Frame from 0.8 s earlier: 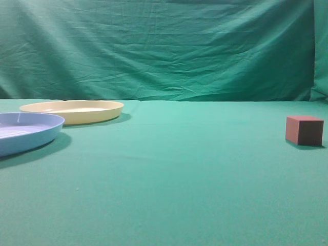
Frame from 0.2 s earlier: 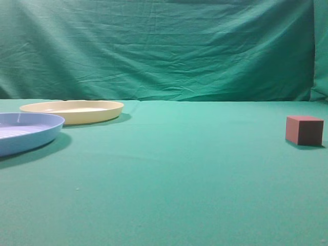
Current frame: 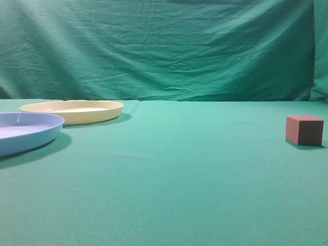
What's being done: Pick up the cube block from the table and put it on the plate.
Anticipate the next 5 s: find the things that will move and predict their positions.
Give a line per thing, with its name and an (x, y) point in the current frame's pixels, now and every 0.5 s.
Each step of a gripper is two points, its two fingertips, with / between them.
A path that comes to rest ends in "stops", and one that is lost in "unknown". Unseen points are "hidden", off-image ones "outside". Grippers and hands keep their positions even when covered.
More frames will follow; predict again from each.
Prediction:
reddish-brown cube block: (304, 130) (304, 130) (304, 130) (304, 130) (304, 130) (306, 130) (236, 65) (116, 79) (82, 103) (83, 108) (83, 108)
robot's right gripper: outside outside outside outside (317, 82)/outside (291, 135)/(316, 130) (246, 78)/(258, 78) (97, 70)/(108, 69) (64, 98)/(89, 93) (87, 20)/(97, 21) outside

